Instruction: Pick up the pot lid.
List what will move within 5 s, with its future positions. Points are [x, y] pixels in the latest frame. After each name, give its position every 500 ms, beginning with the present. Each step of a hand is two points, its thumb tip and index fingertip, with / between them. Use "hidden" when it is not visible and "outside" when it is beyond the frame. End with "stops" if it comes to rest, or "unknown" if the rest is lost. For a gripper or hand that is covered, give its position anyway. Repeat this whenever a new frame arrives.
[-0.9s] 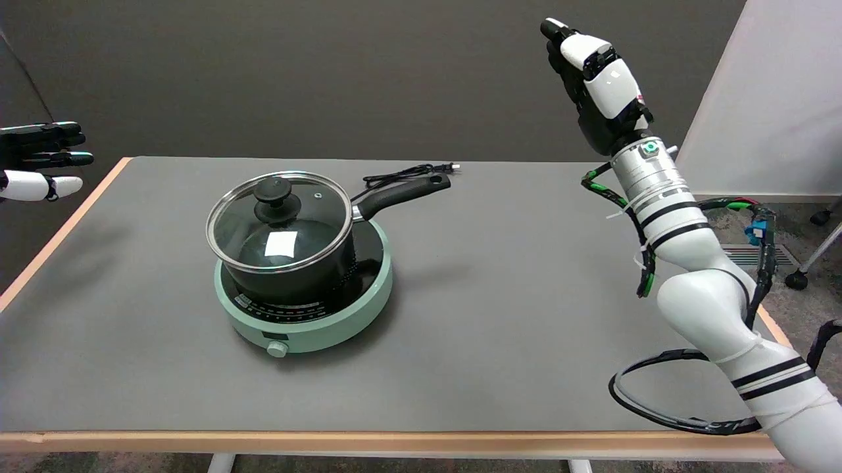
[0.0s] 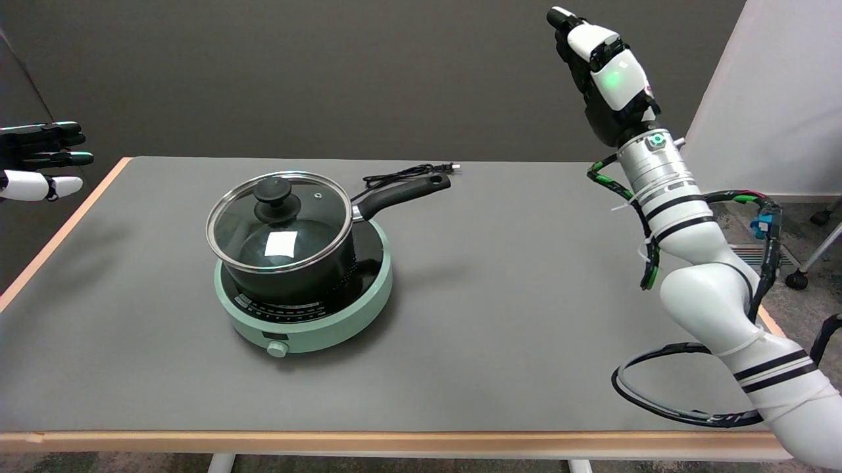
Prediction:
right robot hand: [551, 13]/[559, 26] [541, 0]/[550, 0] [491, 1]/[507, 0] [372, 0]/[388, 0] [298, 56]/[280, 0] [253, 110]/[207, 26] [239, 153]/[182, 74] [242, 179]/[189, 110] [252, 198]/[211, 137] [262, 206]/[224, 149] [272, 209]/[231, 153]

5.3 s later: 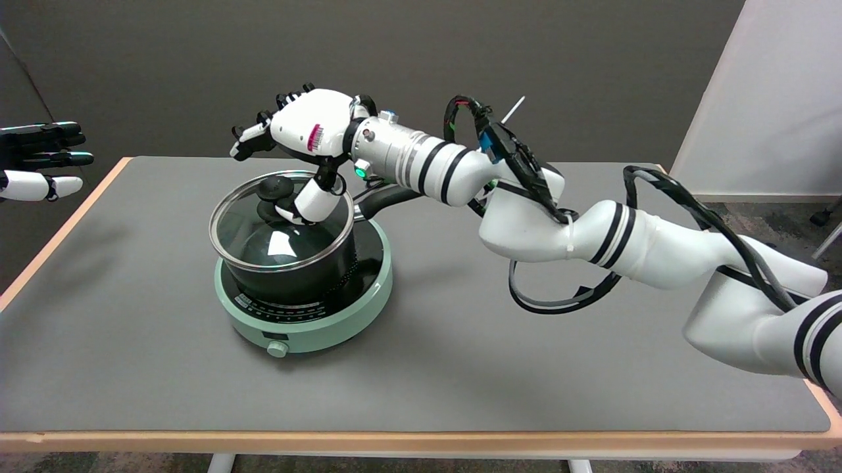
glass pot lid with black knob: [282, 219] [282, 219] [282, 219] [283, 219] [284, 219] [286, 219] [289, 212] [293, 191] [304, 164] [341, 99] [379, 34]
right robot hand: [278, 210]/[236, 155] [274, 211]/[243, 172] [276, 215]/[249, 183] [277, 213]/[253, 185] [278, 212]/[257, 187] [280, 211]/[261, 186] [286, 207]/[263, 182] [299, 197]/[268, 169] [314, 172]/[282, 145] [353, 107]/[321, 79] [392, 42]/[360, 13]

